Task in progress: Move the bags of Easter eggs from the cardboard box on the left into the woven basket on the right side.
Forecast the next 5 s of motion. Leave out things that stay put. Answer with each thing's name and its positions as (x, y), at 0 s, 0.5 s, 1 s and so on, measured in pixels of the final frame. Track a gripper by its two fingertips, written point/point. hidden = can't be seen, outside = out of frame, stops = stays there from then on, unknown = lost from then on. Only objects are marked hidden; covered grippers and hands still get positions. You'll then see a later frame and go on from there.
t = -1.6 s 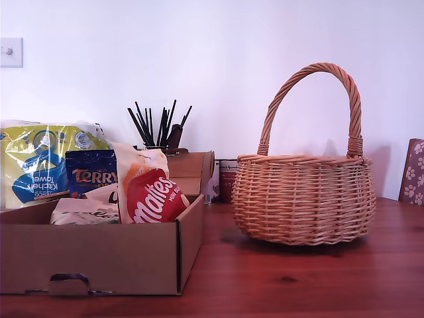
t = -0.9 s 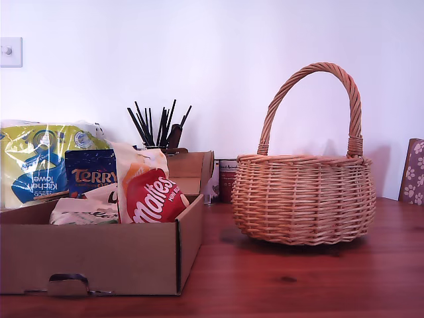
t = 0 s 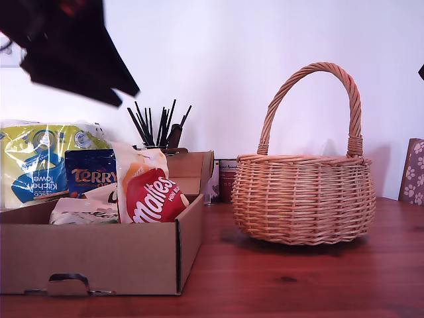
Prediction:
red Maltesers bag: (154, 202) (154, 202) (153, 201) (158, 175) (188, 108) (242, 75) (285, 101) (304, 122) (302, 131) hidden hidden
left gripper: (120, 105)/(138, 93) (119, 158)/(160, 151) (132, 189)/(169, 188) (157, 161)/(168, 164) (186, 91)/(195, 93) (235, 58)/(244, 56) (278, 85)/(287, 83) (300, 110)/(309, 108) (295, 123)/(300, 119) (265, 97)/(265, 93) (178, 83)/(184, 80)
right gripper: (418, 72)/(423, 79) (413, 70)/(421, 79) (409, 68)/(419, 79) (407, 68)/(418, 78) stops

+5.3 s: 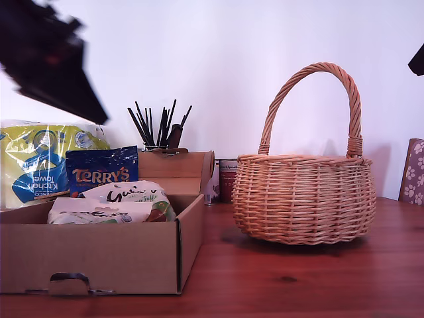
white and green Galaxy bag: (97, 227) (97, 227) (97, 227) (98, 228) (99, 229) (103, 194) (197, 118) (273, 104) (312, 125) (319, 157) (319, 166)
left gripper: (101, 123)/(107, 119) (77, 166)/(104, 159) (53, 208)/(101, 199) (45, 239)/(104, 230) (80, 239)/(101, 235) (94, 193)/(107, 190) (187, 117)/(197, 114) (261, 105)/(270, 102) (301, 128)/(310, 124) (303, 142)/(321, 137) (304, 120)/(317, 115)

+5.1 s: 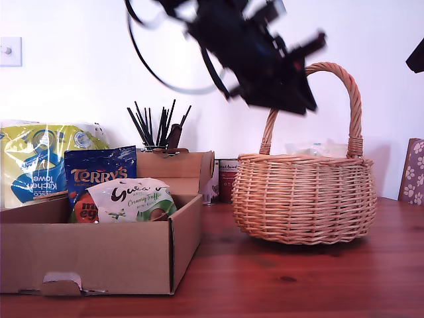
white and green Galaxy bag: (132, 212) (132, 212) (132, 212) (132, 212) (132, 212) (142, 202) (140, 209) (147, 186) (146, 199) (123, 240) (123, 240)
left gripper: (304, 113)/(315, 109) (202, 97)/(206, 94) (114, 149)/(119, 146) (124, 165)/(124, 160) (131, 197)/(132, 193) (164, 198)/(153, 195) (158, 229)/(152, 222) (154, 208)/(151, 203) (190, 70)/(194, 64) (156, 114)/(168, 107) (77, 173)/(115, 158)

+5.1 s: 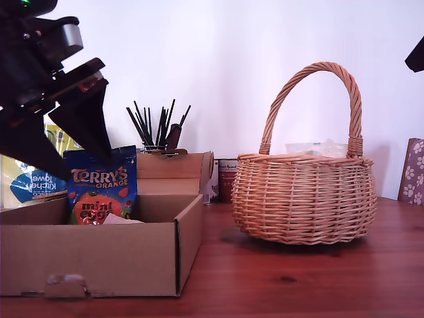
white and green Galaxy bag: (123, 240) (123, 240) (123, 242) (127, 234) (132, 225) (165, 155) (237, 98) (277, 122) (294, 136) (311, 150) (301, 160)
left gripper: (70, 179)/(110, 163) (59, 227)/(116, 218) (68, 252)/(126, 243) (89, 238)/(127, 232) (110, 220)/(127, 218) (148, 141)/(156, 139) (213, 89)/(220, 86) (252, 115)/(260, 113) (260, 134)/(273, 131) (268, 152)/(286, 150) (247, 111)/(260, 107)

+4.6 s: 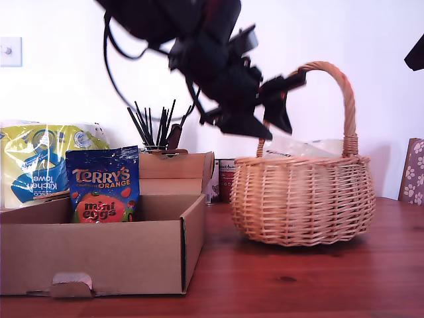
blue Terry's mini eggs bag: (102, 194) (102, 194) (102, 194) (102, 194) (102, 194) (102, 193) (96, 190) (97, 195) (94, 186) (173, 73) (275, 68)
left gripper: (271, 138)/(291, 133) (237, 99)/(247, 96) (156, 99)/(161, 96) (115, 88)/(119, 84) (121, 126)/(125, 123) (110, 168)/(112, 162) (120, 182)/(119, 175) (112, 212)/(111, 204) (105, 204)/(104, 197) (189, 81)/(185, 75) (286, 75)/(283, 70)

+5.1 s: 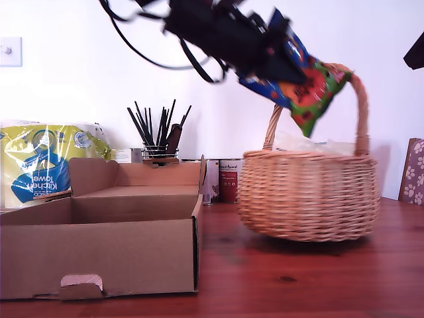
white and green Galaxy bag: (326, 164) (335, 167) (343, 168) hidden (340, 168) stops
white and green Galaxy bag: (307, 156) (316, 162) (322, 168) (319, 170) (318, 171) (321, 169) stops
blue Terry's mini eggs bag: (295, 74) (302, 105) (310, 131) (322, 134) (318, 144) (316, 143) stops
woven basket: (311, 176) (320, 178) (326, 180) stops
left gripper: (305, 81)/(302, 76) (308, 110)/(311, 105) (312, 133)/(319, 129) (321, 134)/(329, 130) (300, 157)/(335, 135) (278, 144)/(312, 132) (253, 100)/(270, 97) (188, 89)/(194, 86) (75, 80)/(80, 77) (12, 67)/(17, 62) outside
right gripper: (403, 58)/(413, 69) (404, 59)/(413, 70) (404, 60)/(414, 71) (404, 60)/(414, 71) (404, 59)/(414, 70) (404, 59)/(414, 70) (389, 50)/(397, 60) (402, 42)/(407, 50) (418, 34)/(421, 41) (418, 28)/(421, 35) outside

